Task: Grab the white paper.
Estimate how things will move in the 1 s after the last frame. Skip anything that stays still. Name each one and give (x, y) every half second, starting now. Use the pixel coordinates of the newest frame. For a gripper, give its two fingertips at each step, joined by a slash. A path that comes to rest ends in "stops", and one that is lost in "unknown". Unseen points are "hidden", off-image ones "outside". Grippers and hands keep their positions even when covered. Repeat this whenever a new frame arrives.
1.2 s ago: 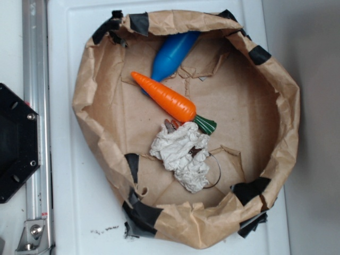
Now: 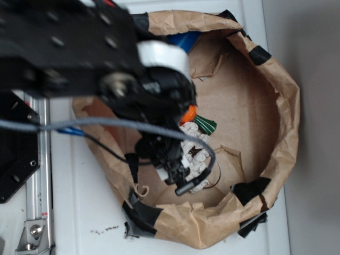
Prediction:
crumpled white paper: (181, 156) (190, 157) (205, 153)
black robot gripper: (173, 162)/(169, 109) (186, 171)/(185, 127) (203, 168)/(204, 133)

